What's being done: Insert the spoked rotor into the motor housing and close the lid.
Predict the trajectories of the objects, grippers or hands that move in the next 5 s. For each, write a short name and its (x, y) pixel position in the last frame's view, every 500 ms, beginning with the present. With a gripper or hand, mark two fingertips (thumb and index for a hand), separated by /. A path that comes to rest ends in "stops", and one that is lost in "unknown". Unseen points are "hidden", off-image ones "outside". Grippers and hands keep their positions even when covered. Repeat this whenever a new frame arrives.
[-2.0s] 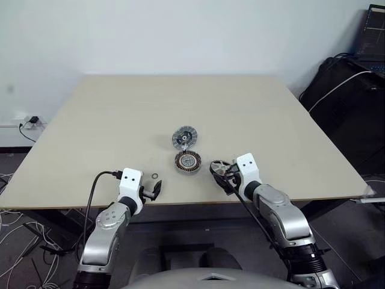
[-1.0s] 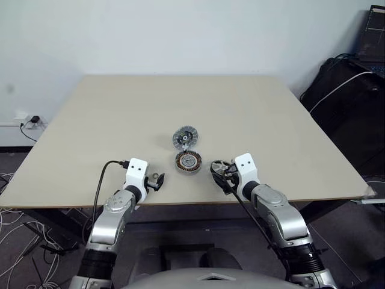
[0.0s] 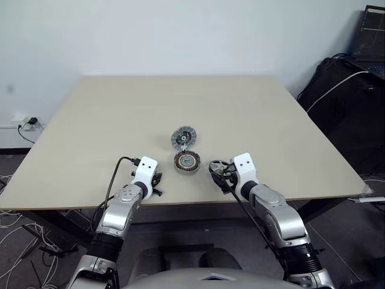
left gripper: (161, 173)/(161, 194) (173, 155)/(171, 178) (185, 157)/(182, 177) (194, 158)/(189, 176) (192, 158)/(186, 175) (174, 162)/(177, 189) (162, 172)/(167, 202) stops
right gripper: (211, 173)/(223, 170) (212, 173)/(223, 171) (211, 173)/(223, 171) (211, 173)/(223, 171) (210, 169)/(219, 171) (200, 158)/(203, 171) (182, 158)/(185, 169) (179, 158)/(182, 173) (180, 159)/(182, 175) stops

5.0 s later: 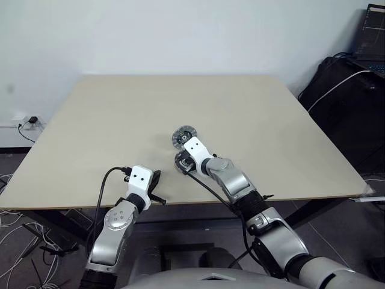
spoked rotor: hidden hidden hidden hidden hidden (222, 169) (222, 169) (221, 169) (218, 169) (215, 163) (206, 151)
right gripper: (182, 160)/(185, 173) (183, 160)/(186, 173) (182, 160)/(186, 174) (180, 159)/(183, 175) (183, 158)/(188, 169) (233, 158)/(239, 155) (228, 160)/(235, 170) (220, 163)/(227, 173) (222, 167)/(225, 174) (220, 161)/(224, 168) (211, 149)/(214, 157)

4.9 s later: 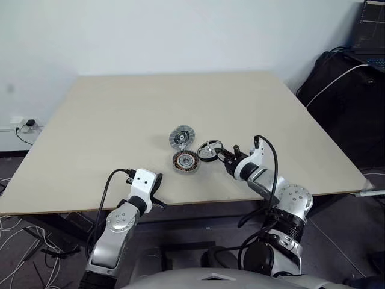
spoked rotor: (210, 151) (189, 153) (187, 154) (184, 156) (183, 158) (184, 159) (186, 160) stops
right gripper: (215, 149)/(218, 157) (193, 151)/(196, 158) (191, 152)/(194, 159) (189, 152)/(192, 160) (188, 151)/(191, 160) (187, 152)/(190, 162) (186, 153)/(190, 163) (181, 156)/(185, 167) (182, 156)/(186, 168) (186, 157)/(191, 170) (186, 158)/(191, 172)

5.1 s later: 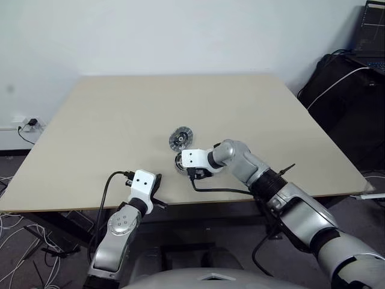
spoked rotor: (188, 161) (191, 160) (195, 159) (199, 157) (193, 162) (188, 166) (189, 166) (190, 166) stops
motor housing with copper coils: (188, 163) (191, 162) (195, 161) (199, 159) (193, 164) (188, 167) (189, 167) (190, 167) stops
round gray motor lid: (181, 139) (189, 138) (198, 137) (209, 136) (205, 143) (206, 148) (207, 149) (208, 151) (209, 150) (207, 149) (211, 150)
right gripper: (185, 158)/(191, 172) (189, 157)/(194, 171) (192, 156)/(197, 171) (193, 156)/(197, 169) (181, 160)/(189, 170) (168, 160)/(178, 163) (181, 162)/(197, 181) (183, 164)/(201, 190) (183, 164)/(199, 189) (183, 164)/(198, 189) (182, 164)/(193, 184)

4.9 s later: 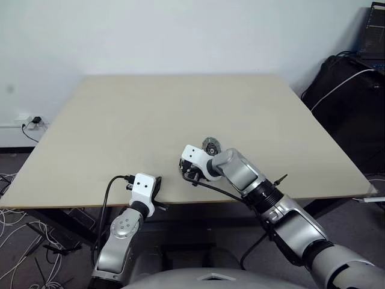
round gray motor lid: (212, 151) (209, 150) (208, 151) (209, 151) (209, 151) (205, 148) (198, 144) stops
right gripper: (182, 164)/(195, 185) (180, 163)/(185, 181) (188, 153)/(194, 168) (205, 137)/(217, 144) (222, 121)/(241, 120) (219, 116)/(240, 114) (216, 117)/(237, 114) (210, 130)/(229, 124) (198, 163)/(215, 151) (198, 181)/(208, 165) (198, 189)/(204, 170)
human hand: outside outside outside outside (330, 191)/(329, 182) (262, 157)/(265, 150) (215, 155)/(219, 146) (199, 156)/(202, 145) outside outside outside

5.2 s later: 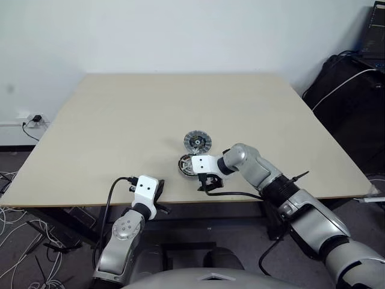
spoked rotor: (191, 165) (193, 164) (199, 163) (202, 164) (195, 164) (197, 164) (197, 164) (197, 164) (197, 164) hidden (197, 164)
motor housing with copper coils: (191, 167) (193, 166) (199, 165) (202, 166) (195, 166) stops
round gray motor lid: (197, 142) (202, 143) (217, 149) (225, 156) (216, 156) (218, 157) (217, 157) (213, 156) (197, 159) (196, 163) (196, 163)
right gripper: (198, 190)/(203, 170) (198, 171)/(213, 184) (198, 167)/(209, 185) (193, 161)/(198, 181) (182, 157)/(182, 173) (185, 120)/(192, 133) (233, 152)/(237, 166) (215, 155)/(218, 171) (197, 155)/(201, 169) (187, 158)/(192, 174) (186, 156)/(196, 170)

